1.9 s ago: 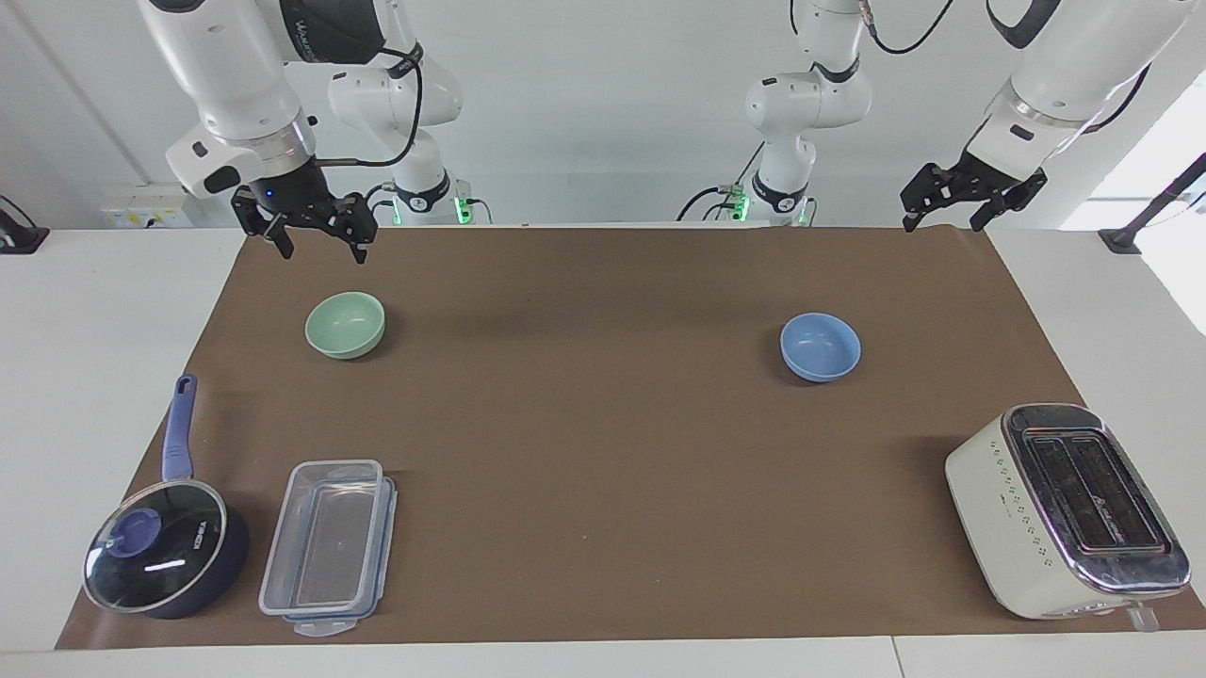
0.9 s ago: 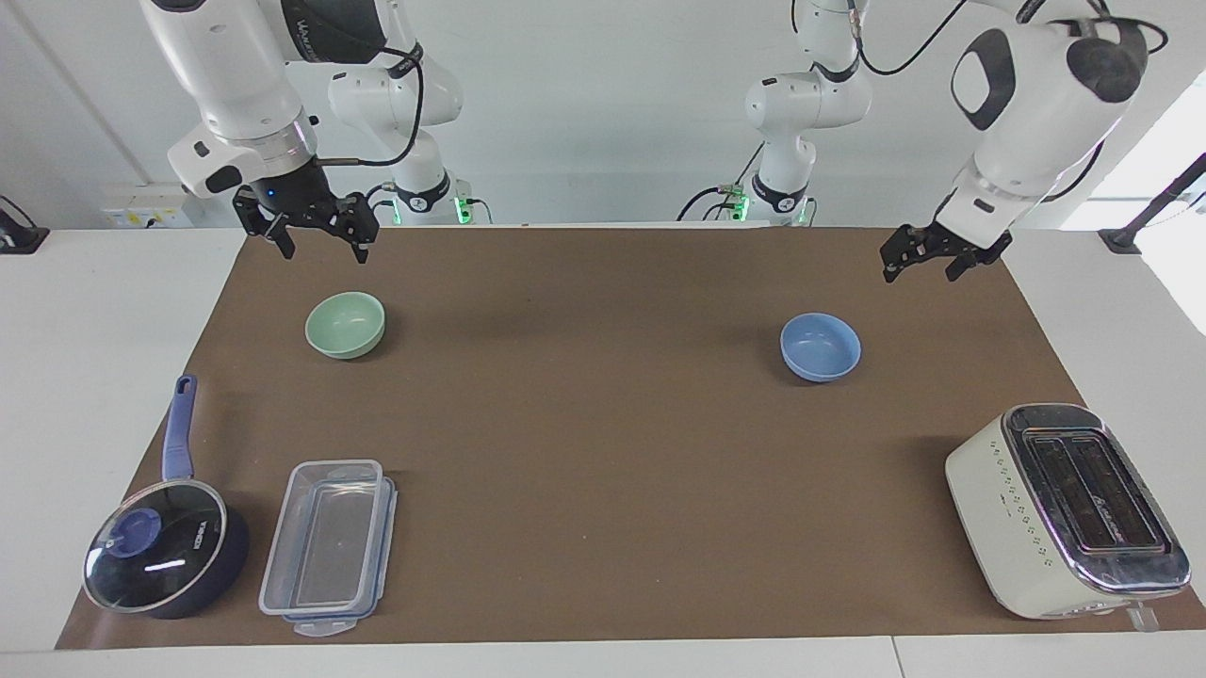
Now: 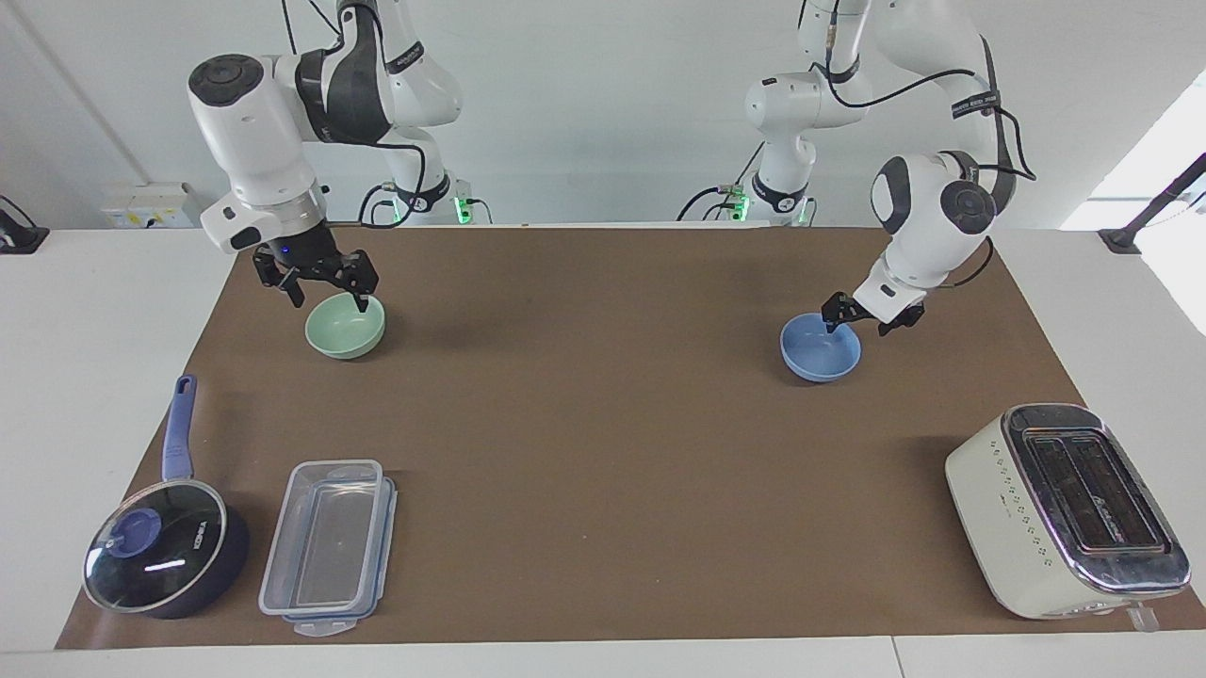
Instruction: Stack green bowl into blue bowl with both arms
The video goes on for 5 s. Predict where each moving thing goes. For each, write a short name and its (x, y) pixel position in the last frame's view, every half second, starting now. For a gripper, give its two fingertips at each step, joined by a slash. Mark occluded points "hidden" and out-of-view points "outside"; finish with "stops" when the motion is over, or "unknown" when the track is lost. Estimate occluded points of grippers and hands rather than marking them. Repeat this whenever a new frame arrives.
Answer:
green bowl: (345, 326) (345, 326) (345, 326) (345, 326) (345, 326) (345, 326) (344, 329) (343, 332) (381, 326) (468, 318) (565, 312)
blue bowl: (820, 347) (820, 347) (810, 338) (769, 333) (708, 335) (634, 333) (603, 339) stops
robot's left gripper: (833, 331)/(881, 333) (821, 330)/(866, 333) (832, 333)/(847, 334) (838, 332)/(840, 333) (745, 327)/(748, 326) (649, 325)/(651, 325) (632, 335)/(634, 334) (623, 335)/(640, 332) (683, 329)/(728, 317) (815, 317)/(867, 312) (878, 253)/(936, 253)
robot's right gripper: (301, 305)/(360, 310) (286, 329)/(341, 331) (281, 342)/(333, 343) (291, 345)/(341, 346) (297, 341)/(346, 341) (287, 335)/(336, 332) (299, 338)/(322, 336) (307, 336)/(310, 336) (327, 330)/(330, 329) (440, 325)/(443, 325) (544, 326)/(547, 325)

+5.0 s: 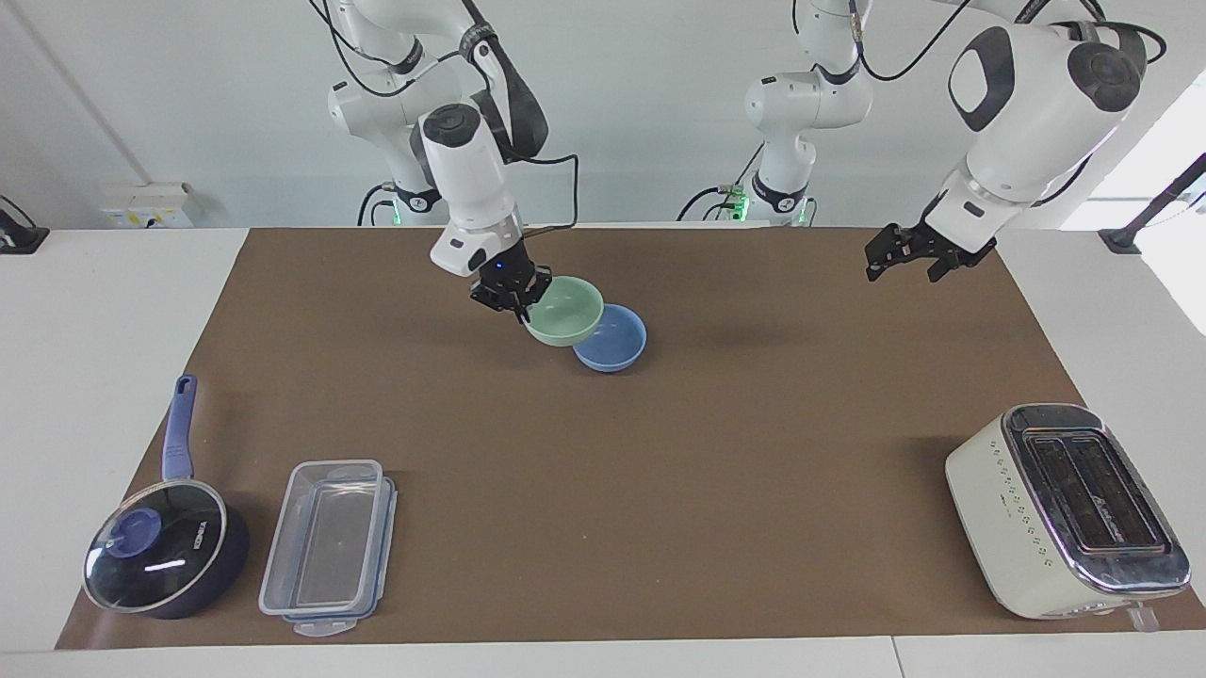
green bowl: (562, 311) (601, 322) stops
robot's left gripper: (877, 258)/(935, 258) (896, 228)/(958, 227) (895, 244)/(957, 243) (901, 239)/(964, 238) stops
robot's right gripper: (540, 324)/(543, 324) (563, 332)/(566, 331) (572, 331)/(574, 330) (557, 333)/(587, 326) (450, 319)/(505, 315) (346, 324)/(401, 328) (318, 312)/(376, 318) (275, 288)/(338, 296) (260, 270)/(326, 279) (265, 264)/(331, 272) (266, 264)/(332, 271)

